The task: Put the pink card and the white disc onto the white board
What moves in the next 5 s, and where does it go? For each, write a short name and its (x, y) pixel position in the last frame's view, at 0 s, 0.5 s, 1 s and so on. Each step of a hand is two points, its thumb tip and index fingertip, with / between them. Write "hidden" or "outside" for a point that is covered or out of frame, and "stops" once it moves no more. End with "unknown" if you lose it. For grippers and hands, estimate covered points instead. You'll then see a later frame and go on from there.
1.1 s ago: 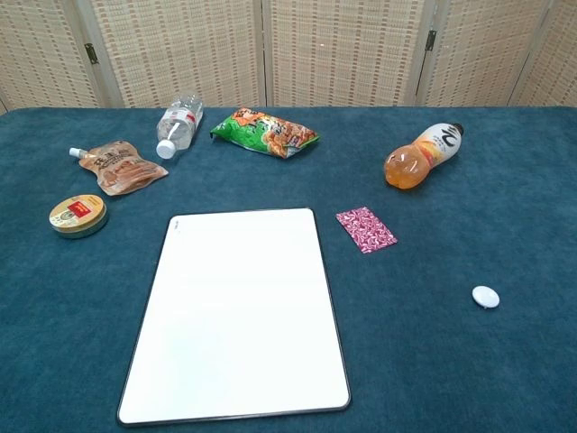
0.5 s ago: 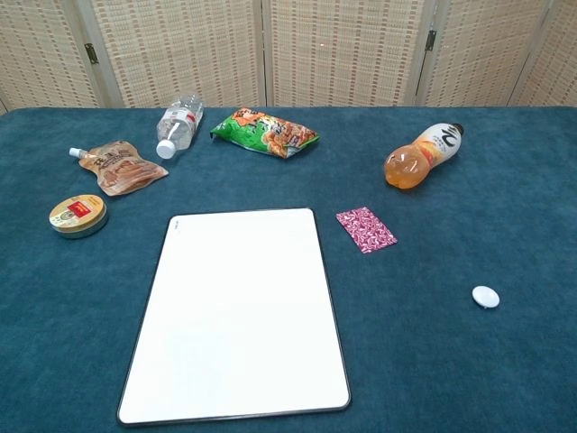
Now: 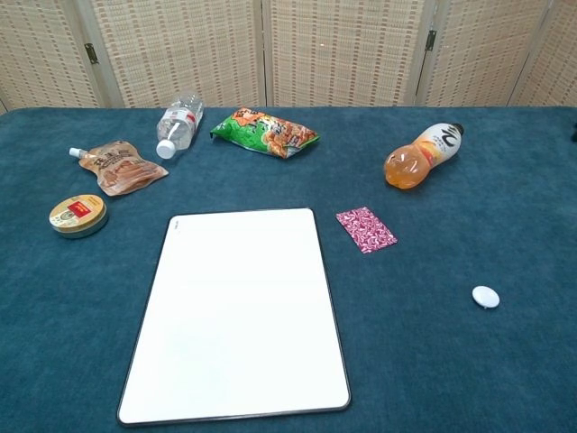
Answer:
pink patterned card: (367, 229) (367, 229) (367, 229) (367, 229) (367, 229) (366, 230) (353, 228) (323, 234) (268, 268) stops
silver and black robot hand: outside (430, 226)/(378, 160) (396, 242)/(352, 183) (381, 252)/(343, 203) (379, 253)/(345, 211) (377, 253)/(345, 212) (362, 251)/(330, 210) (333, 255)/(296, 212) (305, 277)/(249, 217) (387, 263)/(324, 197) (483, 294)/(431, 247)

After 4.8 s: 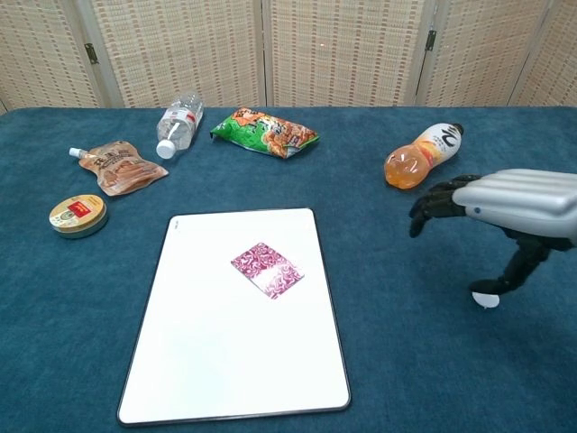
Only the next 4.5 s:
white disc: (486, 297) (486, 297) (486, 297) (486, 297) (486, 297) (477, 292) (422, 274) (320, 256) (278, 262) (271, 263)
silver and black robot hand: (472, 287)/(414, 234) (501, 305)/(457, 266) (504, 312)/(470, 283) (499, 314)/(469, 287) (495, 311)/(472, 288) (485, 305)/(465, 283) (430, 286)/(411, 265) (327, 267)/(309, 248) (287, 261)/(246, 222) (368, 210)/(318, 148)

